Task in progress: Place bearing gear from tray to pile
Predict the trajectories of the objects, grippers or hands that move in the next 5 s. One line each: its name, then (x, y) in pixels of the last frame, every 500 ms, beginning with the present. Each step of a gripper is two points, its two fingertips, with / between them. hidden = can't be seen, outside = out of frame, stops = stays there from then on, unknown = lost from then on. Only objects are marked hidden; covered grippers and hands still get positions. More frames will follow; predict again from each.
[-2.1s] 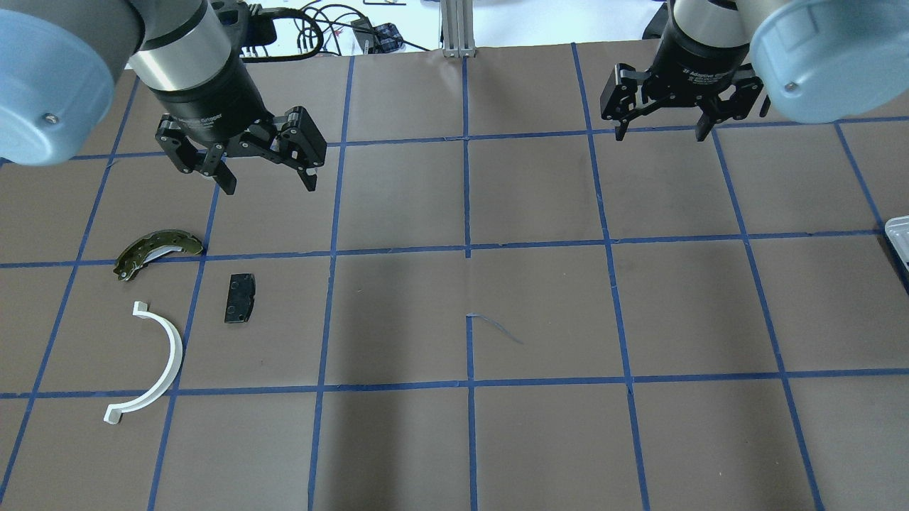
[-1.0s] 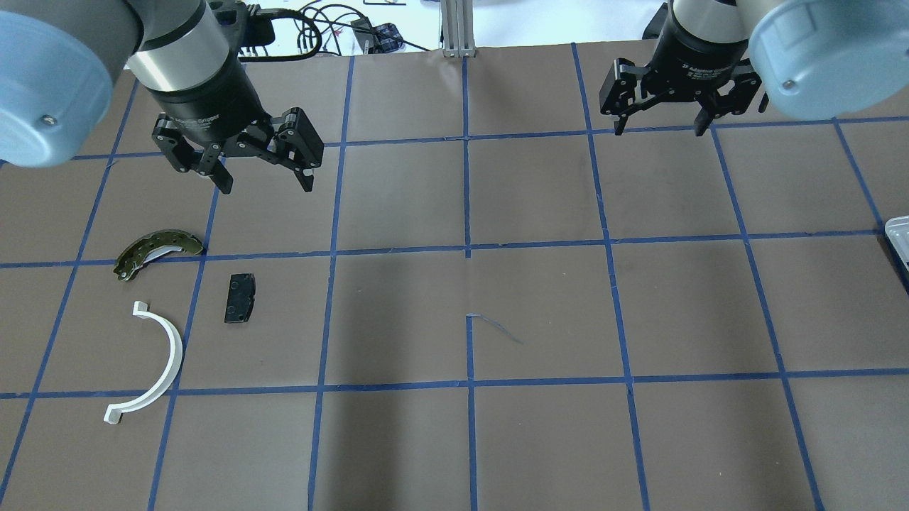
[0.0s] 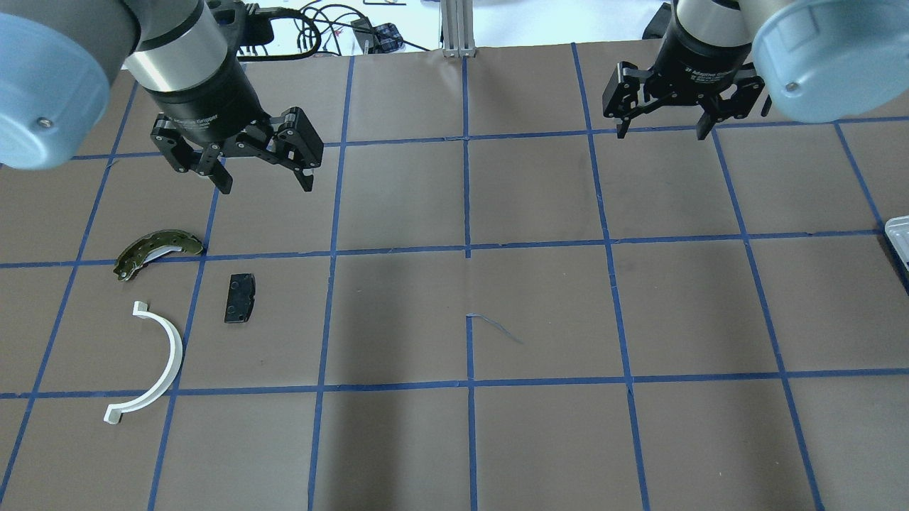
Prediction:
robot's right gripper: (623, 132)/(696, 134) (634, 128)/(707, 131) (709, 121)/(781, 118) (845, 143)/outside outside outside outside outside outside outside outside

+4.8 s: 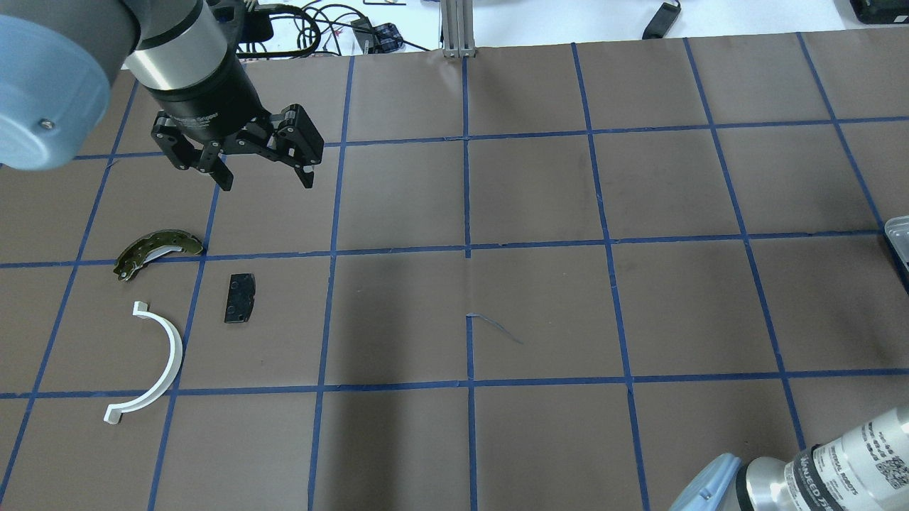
robot's right gripper: outside outside outside outside outside outside (823, 162)/(840, 161) (620, 167)/(636, 168) (481, 212)/(495, 214) (445, 239)/(458, 242) (431, 257)/(444, 260)

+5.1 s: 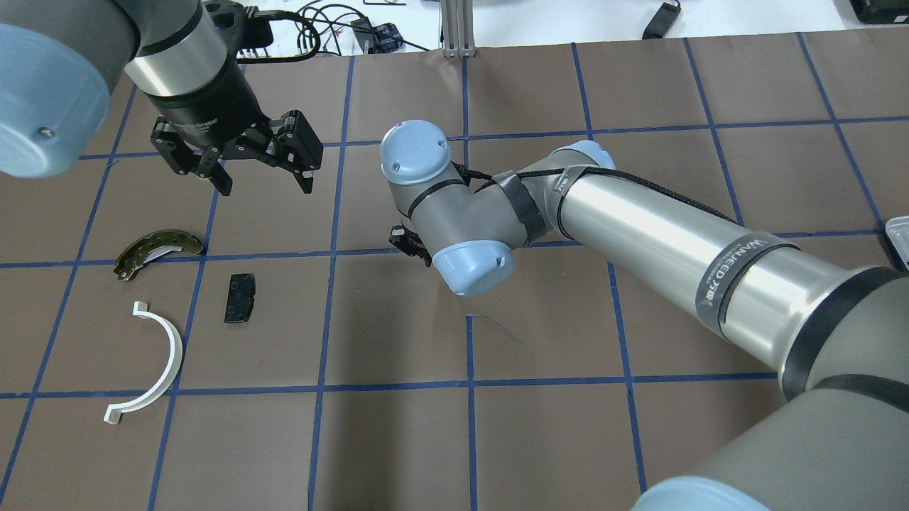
small black bearing gear: hidden (438, 274) (438, 274) (438, 274) (438, 274) (438, 274) (438, 274) (438, 274) (438, 274) (423, 276) (350, 285)
robot's left gripper: (233, 189)/(307, 187) (233, 190)/(307, 188) (249, 186)/(319, 183) (302, 205)/(364, 200) (355, 239)/(412, 236) (393, 258)/(445, 254) (414, 269)/(463, 267) (417, 274)/(464, 274) (432, 275)/(451, 275) (428, 272)/(441, 272) (346, 286)/(360, 287)
robot's right gripper: (432, 262)/(446, 265) (424, 260)/(465, 267) (493, 209)/(545, 210) (618, 179)/(673, 167) (748, 180)/(799, 158) (883, 214)/outside outside outside outside outside outside

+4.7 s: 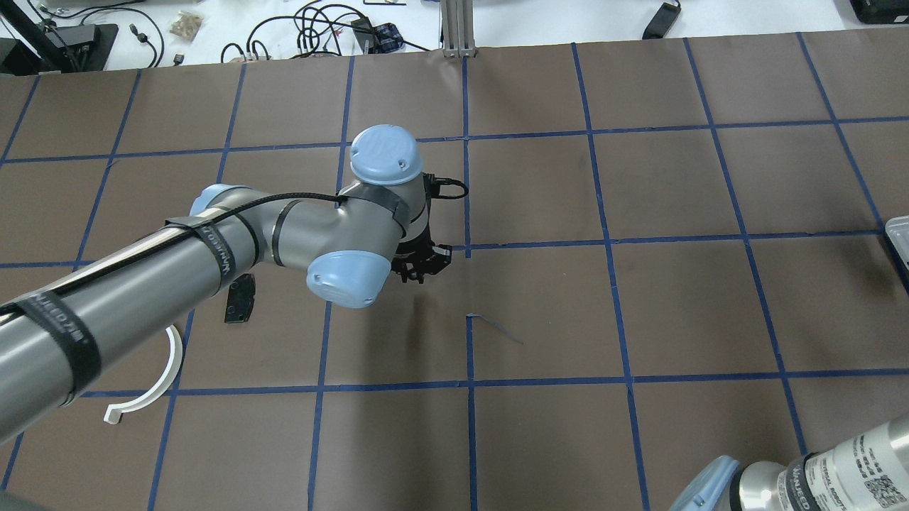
small black bearing gear: (413, 277) (314, 288) (231, 293) (205, 299) (201, 310) (204, 312) stops
small black bearing gear: hidden hidden hidden hidden hidden hidden hidden hidden (778, 201) (657, 199) (544, 227)
robot's left gripper: (407, 277)/(420, 277) (301, 289)/(314, 289) (229, 294)/(242, 294) (197, 301)/(210, 301) (196, 312)/(208, 312) (182, 304)/(221, 305) (181, 269)/(235, 271) (192, 204)/(256, 212) (200, 193)/(274, 195) (222, 185)/(294, 184) (235, 182)/(305, 178)
robot's right gripper: outside outside outside outside outside outside outside (895, 225)/(896, 218) (778, 199)/(782, 193) (659, 199)/(665, 196) (545, 229)/(553, 227)

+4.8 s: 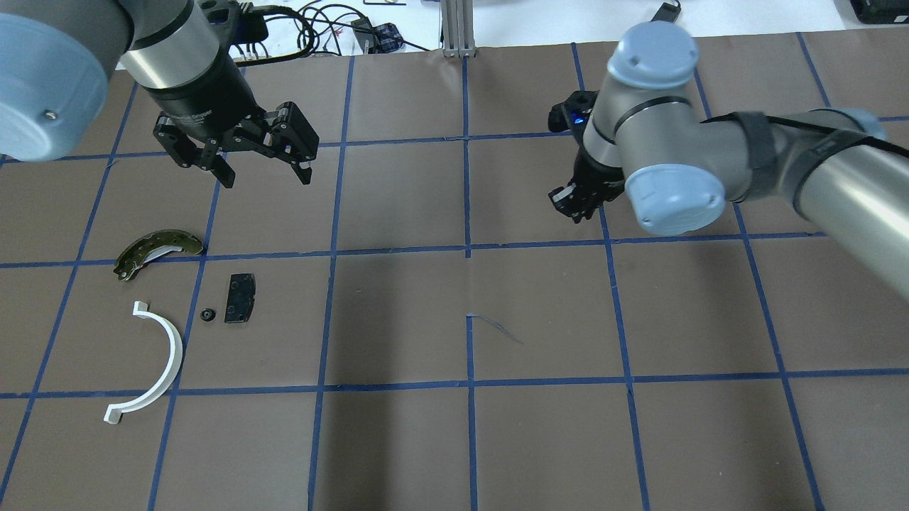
small black bearing gear: (571, 216) (481, 253) (462, 264) (453, 270) (454, 269) (454, 269) (454, 268) (454, 268) (454, 268) (377, 265) (297, 261)
robot's left gripper: (235, 182)/(306, 178) (233, 179)/(303, 176) (229, 182)/(299, 179) (227, 182)/(298, 180) (248, 194)/(315, 192) (326, 226)/(383, 224) (397, 262)/(449, 257) (431, 273)/(480, 268) (445, 272)/(467, 271) (437, 253)/(444, 253) (331, 229)/(339, 229)
robot's right gripper: (576, 218)/(584, 215) (489, 254)/(497, 253) (454, 268)/(462, 268) (447, 266)/(468, 267) (481, 239)/(533, 236) (554, 220)/(610, 211) (602, 175)/(664, 166) (608, 121)/(679, 123) (601, 153)/(675, 156) (605, 157)/(678, 160) (606, 160)/(679, 162)

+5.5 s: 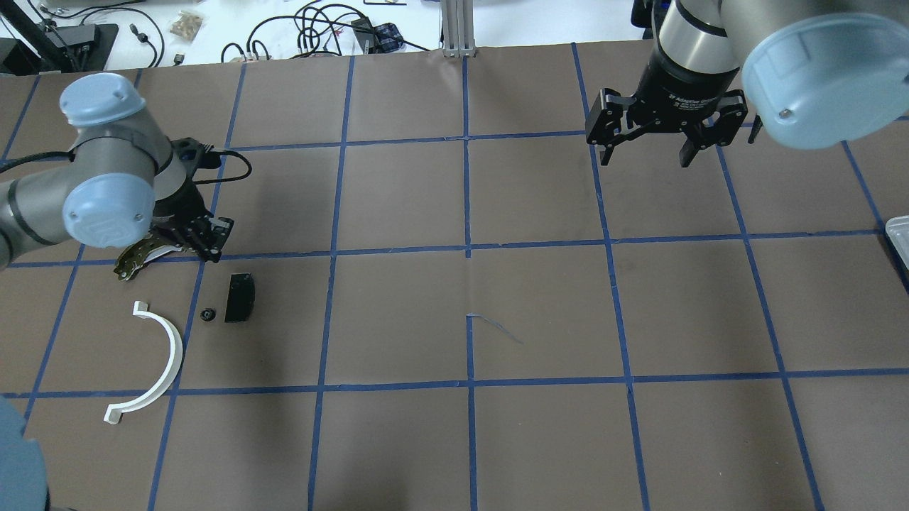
small black bearing gear: (210, 257) (191, 277) (198, 283) stops
robot's left gripper: (212, 256)/(220, 257) (186, 281)/(193, 281) (197, 283)/(204, 283) (201, 286)/(211, 286) (181, 281)/(226, 281) (192, 241)/(245, 243) (219, 172)/(289, 170) (232, 176)/(305, 177) (220, 174)/(291, 177) (225, 182)/(296, 179) (228, 184)/(298, 181)

